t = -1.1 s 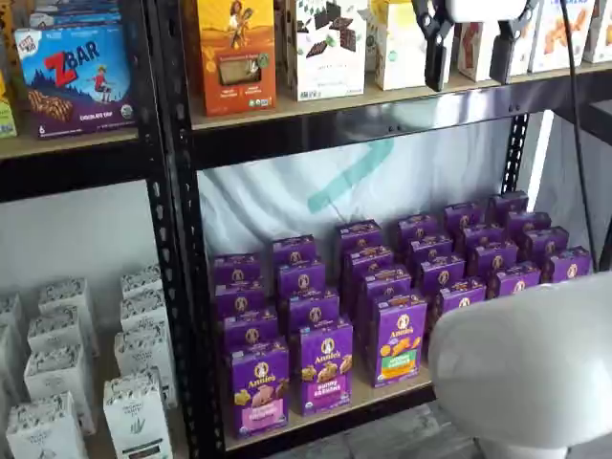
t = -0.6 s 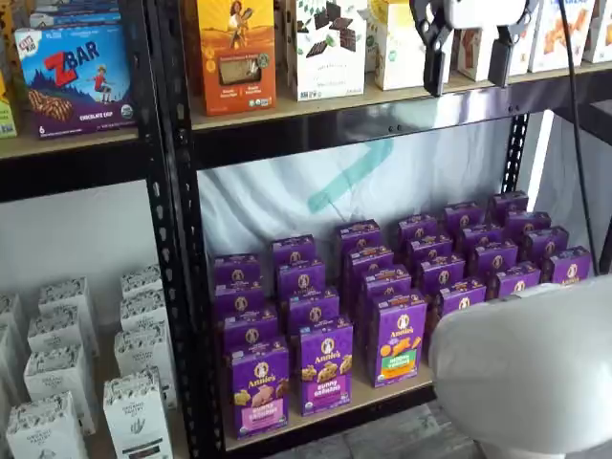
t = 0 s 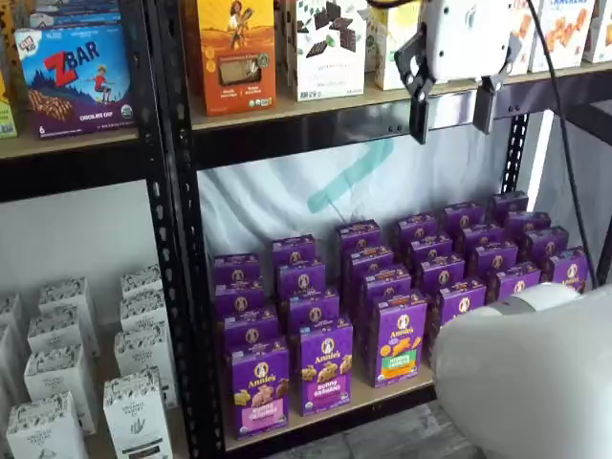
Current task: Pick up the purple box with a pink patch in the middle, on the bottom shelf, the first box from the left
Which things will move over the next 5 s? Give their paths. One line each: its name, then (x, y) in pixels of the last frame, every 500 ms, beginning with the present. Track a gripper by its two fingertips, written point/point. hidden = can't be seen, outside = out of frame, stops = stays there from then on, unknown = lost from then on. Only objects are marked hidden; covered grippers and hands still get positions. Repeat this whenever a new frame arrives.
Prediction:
white gripper with black fingers: (420, 143)/(484, 133) (404, 191)/(464, 181) (387, 238)/(444, 229) (369, 283)/(423, 274) (353, 324)/(403, 314) (342, 350)/(391, 339) (327, 362)/(374, 351) (312, 374)/(358, 364) (300, 373)/(345, 363) (290, 369)/(333, 359) (279, 365)/(321, 355)

